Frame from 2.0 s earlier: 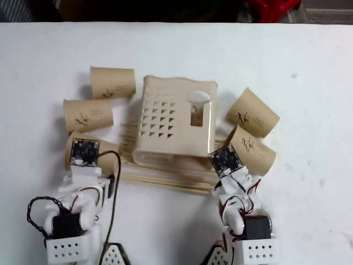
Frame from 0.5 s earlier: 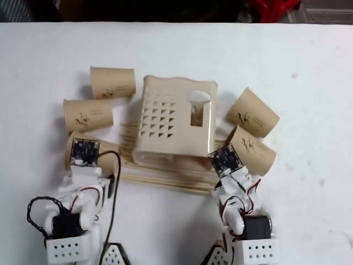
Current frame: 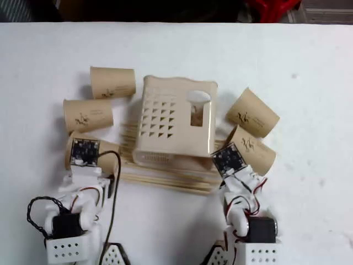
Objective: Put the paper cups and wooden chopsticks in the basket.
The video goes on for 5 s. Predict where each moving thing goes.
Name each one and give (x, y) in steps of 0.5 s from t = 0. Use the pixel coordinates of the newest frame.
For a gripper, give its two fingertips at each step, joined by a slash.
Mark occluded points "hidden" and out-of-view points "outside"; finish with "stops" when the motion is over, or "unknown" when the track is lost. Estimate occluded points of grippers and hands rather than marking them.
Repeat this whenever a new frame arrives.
beige plastic basket: (175, 123) (175, 123) (175, 123) (175, 123) (175, 123) (176, 117) (181, 91) (186, 64) (184, 71) (180, 86) (177, 101)
left gripper: (91, 167)/(85, 167) (91, 167)/(85, 167) (91, 167)/(85, 167) (91, 167)/(85, 167) (91, 167)/(85, 167) (91, 167)/(85, 167) (91, 167)/(85, 167) (91, 167)/(85, 167) (92, 167)/(80, 163) (93, 168)/(73, 157) (94, 169)/(65, 152)
right gripper: (224, 176)/(229, 173) (232, 171)/(237, 168) (248, 126)/(257, 123) (195, 99)/(220, 91) (194, 105)/(218, 97) (198, 99)/(218, 93) (211, 64)/(229, 60) (224, 29)/(241, 28) (223, 35)/(240, 33) (220, 52)/(236, 48) (216, 68)/(231, 63)

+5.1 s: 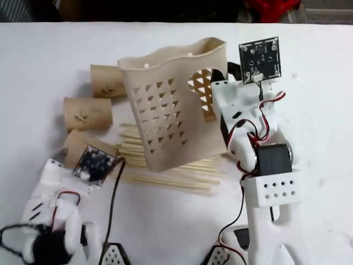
beige plastic basket: (176, 104) (175, 92) (174, 80) (172, 68) (173, 74) (177, 77) (177, 81) (170, 87) (170, 87) (170, 87) (175, 90)
left gripper: (94, 169)/(64, 151) (111, 145)/(80, 127) (128, 120)/(96, 103) (145, 96)/(113, 79) (148, 97)/(119, 79) (149, 98)/(121, 81) (145, 98)/(118, 82) (136, 87)/(106, 72) (135, 78)/(108, 69) (137, 71)/(114, 65) (144, 71)/(128, 66)
right gripper: (216, 72)/(231, 66) (211, 62)/(226, 57) (207, 52)/(221, 47) (203, 41)/(217, 38) (203, 59)/(217, 55) (204, 74)/(217, 70) (197, 92)/(210, 88) (191, 103)/(205, 98) (191, 103)/(205, 98) (191, 103)/(204, 98) (194, 106)/(209, 101)

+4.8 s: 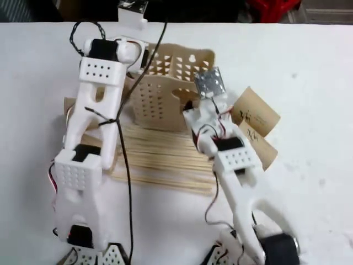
beige plastic basket: (170, 87) (181, 96) (177, 76) (164, 44) (168, 55) (174, 75) (174, 80) stops
brown paper cup: (113, 82) (113, 82) (109, 79) (95, 66) (95, 65) (98, 73) (100, 77) stops
left gripper: (141, 68)/(120, 63) (148, 75)/(139, 72) (144, 65)/(137, 63) (129, 57)/(122, 55) (131, 64)/(125, 62) (138, 67)/(131, 65) (139, 66)/(128, 63) (116, 56)/(98, 55) (63, 65)/(39, 65) (69, 119)/(47, 117) (74, 154)/(52, 151)
right gripper: (189, 103)/(204, 98) (202, 112)/(218, 106) (198, 94)/(228, 89) (200, 81)/(229, 78) (231, 97)/(257, 95) (249, 111)/(275, 112) (253, 126)/(275, 118) (251, 133)/(271, 121) (217, 149)/(231, 131) (185, 170)/(195, 150) (166, 183)/(174, 162)

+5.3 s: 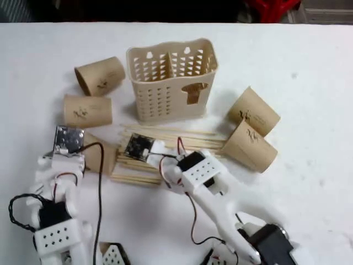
wooden chopstick: (170, 156) (169, 157) (169, 159) (168, 158) (168, 158) (168, 158) (167, 158) (166, 156) (159, 82) (151, 32) (147, 31)
right gripper: (166, 183)/(174, 162) (167, 175)/(173, 160) (166, 169)/(171, 157) (162, 169)/(169, 154) (157, 169)/(164, 153) (151, 172)/(156, 155) (154, 160)/(156, 154) (154, 157)/(157, 152) (152, 79)/(157, 76) (142, 13)/(148, 12) (134, 2)/(140, 2)

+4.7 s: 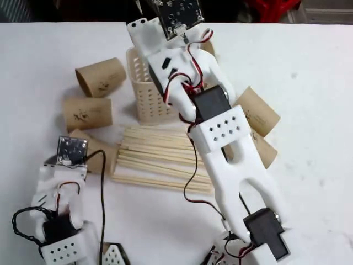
wooden chopstick: (150, 30) (145, 33) (142, 39) (143, 52) (144, 65) stops
brown paper cup: (249, 146) (249, 146) (249, 146) (249, 146) (249, 146) (249, 146) (254, 150) (266, 156) (279, 155) (292, 155) (237, 104)
right gripper: (137, 0)/(143, 0) (131, 4)/(138, 3) (140, 24)/(149, 21) (171, 68)/(185, 64) (201, 113)/(221, 106) (219, 130)/(239, 126) (239, 138)/(256, 140) (264, 144)/(275, 149) (281, 150)/(293, 155) (299, 155)/(311, 161) (249, 106)/(263, 108)

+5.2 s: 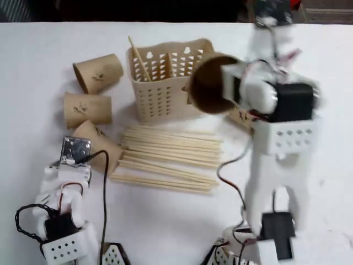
brown paper cup: (216, 83) (181, 61) (190, 62) (193, 60) (194, 59) (192, 55) (192, 52) (193, 47) (196, 52) (196, 58) (191, 61)
right gripper: (229, 86)/(244, 86) (194, 63)/(209, 60) (202, 63)/(216, 61) (201, 63)/(218, 61) (197, 56)/(216, 53) (190, 45)/(212, 42) (190, 40)/(213, 37) (192, 35)/(215, 32) (197, 37)/(220, 34) (198, 38)/(222, 35) (195, 36)/(218, 33)

